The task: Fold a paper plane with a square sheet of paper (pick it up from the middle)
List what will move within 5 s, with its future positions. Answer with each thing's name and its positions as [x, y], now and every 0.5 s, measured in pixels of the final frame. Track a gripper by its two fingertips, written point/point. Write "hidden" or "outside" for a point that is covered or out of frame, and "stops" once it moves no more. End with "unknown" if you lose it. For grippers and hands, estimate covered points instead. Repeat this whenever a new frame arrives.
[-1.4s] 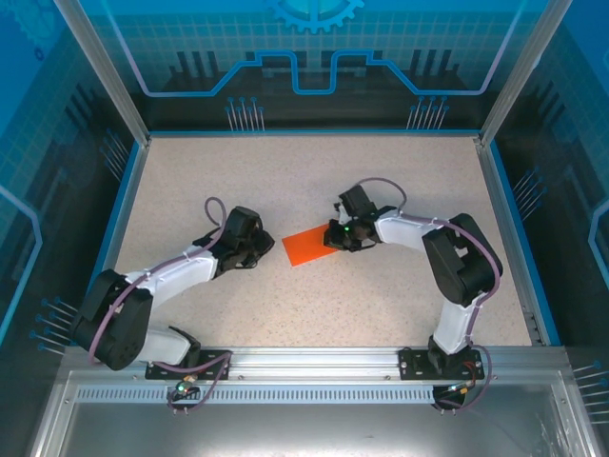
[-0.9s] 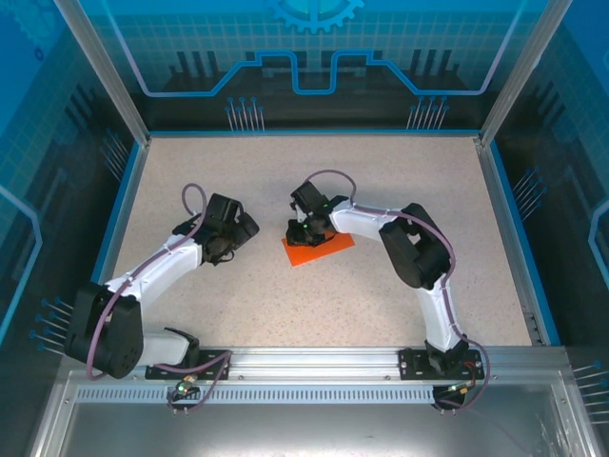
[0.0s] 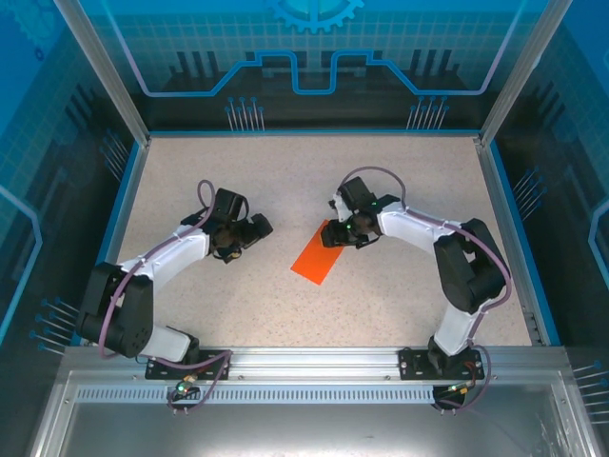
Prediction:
robot's left gripper: [239, 250]/[265, 232] [270, 253]/[295, 237] [287, 267]/[311, 251] [288, 270]/[312, 254] [290, 273]/[314, 257] [291, 274]/[315, 258] [293, 271]/[316, 255] [296, 268]/[317, 254] [312, 259]/[326, 247] [318, 258]/[330, 250] [320, 259]/[326, 254]
robot's right gripper: [325, 243]/[337, 242] [328, 232]/[340, 233] [318, 229]/[328, 229] [319, 241]/[328, 242] [321, 239]/[328, 242] [324, 240]/[328, 242] [324, 240]/[328, 242] [324, 240]/[328, 242] [325, 240]/[328, 242] [326, 234]/[334, 238] [332, 246]/[340, 249]

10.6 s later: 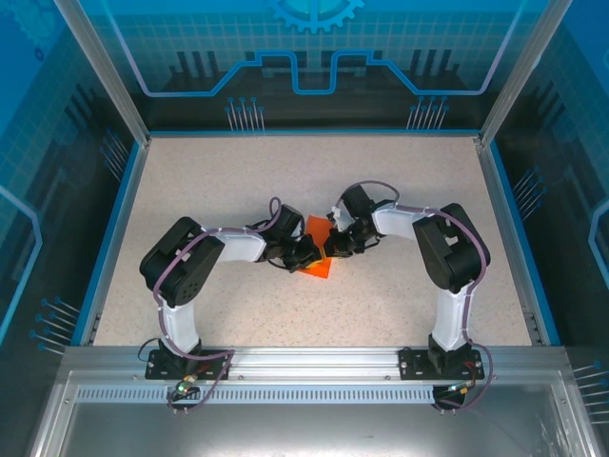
robot's left gripper: [319, 262]/[320, 262] [320, 253]/[321, 253] [315, 255]/[316, 255] [290, 234]/[291, 233] [317, 247]/[317, 247] [313, 253]/[313, 253] [304, 245]/[304, 245] [304, 234]/[304, 234] [311, 251]/[311, 251] stops
robot's right gripper: [326, 256]/[327, 256] [327, 257]/[327, 257] [327, 257]/[328, 257] [328, 257]/[328, 257] [328, 257]/[328, 257] [328, 257]/[328, 257] [328, 257]/[328, 257] [328, 257]/[328, 257] [329, 254]/[329, 254] [317, 262]/[318, 261] [321, 268]/[322, 268]

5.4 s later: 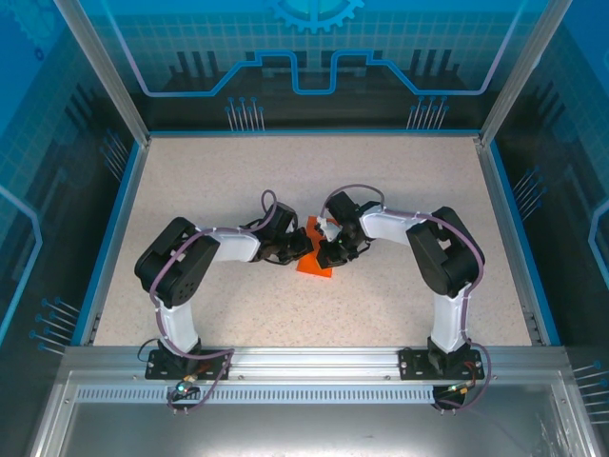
robot's left gripper: [310, 251]/[310, 251] [310, 251]/[310, 251] [310, 251]/[310, 251] [310, 251]/[310, 251] [310, 251]/[310, 251] [310, 251]/[310, 251] [310, 251]/[310, 251] [320, 257]/[320, 257] [320, 263]/[320, 263] [300, 244]/[300, 244] [292, 234]/[300, 230]
robot's right gripper: [322, 268]/[322, 268] [327, 273]/[327, 273] [330, 277]/[331, 277] [320, 263]/[321, 263] [322, 268]/[322, 268] [337, 280]/[338, 280] [329, 271]/[330, 271] [330, 272]/[331, 272] [330, 272]/[331, 272] [331, 273]/[332, 273] [325, 268]/[331, 268]

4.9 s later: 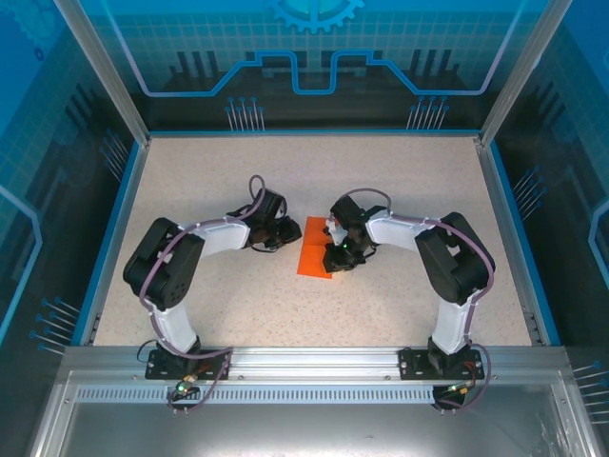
orange folded paper: [319, 248] [319, 248] [319, 248] [319, 248] [319, 247] [319, 246] [320, 245] [307, 232] [290, 216] [284, 207] [304, 225]
robot's left gripper: [293, 238]/[298, 236] [277, 244]/[298, 232] [274, 249]/[298, 235] [294, 258]/[314, 243] [312, 256]/[322, 248] [318, 253]/[324, 250] [321, 250]/[322, 250] [311, 232]/[311, 232] [282, 204]/[282, 204] [287, 225]/[287, 225] [298, 239]/[307, 245]
robot's right gripper: [328, 271]/[331, 271] [327, 228]/[343, 229] [324, 244]/[337, 244] [327, 246]/[329, 246] [331, 247]/[332, 247] [331, 244]/[337, 245] [344, 222]/[359, 225] [348, 217]/[365, 221] [364, 213]/[382, 218] [380, 211]/[398, 219] [381, 213]/[399, 222]

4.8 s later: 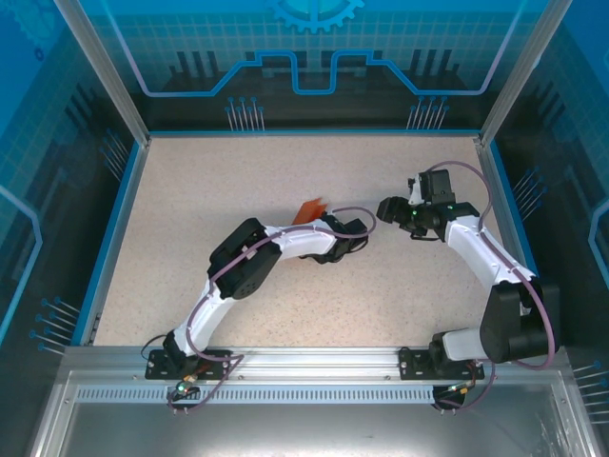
orange folded paper: [304, 220] [303, 231] [305, 234] [305, 234] [309, 237] [312, 241] stops
robot's left gripper: [298, 238]/[299, 239] [313, 232]/[334, 239] [257, 228]/[288, 219] [227, 242]/[256, 224] [231, 241]/[259, 223] [265, 237]/[281, 227] [307, 241]/[309, 240] [306, 247]/[307, 247] stops
robot's right gripper: [381, 213]/[399, 221] [379, 214]/[397, 222] [324, 217]/[334, 219] [280, 239]/[288, 238] [289, 253]/[295, 250] [311, 248]/[322, 245] [333, 245]/[347, 249] [331, 252]/[342, 257] [328, 260]/[338, 264] [328, 265]/[335, 268] [333, 264]/[333, 265]

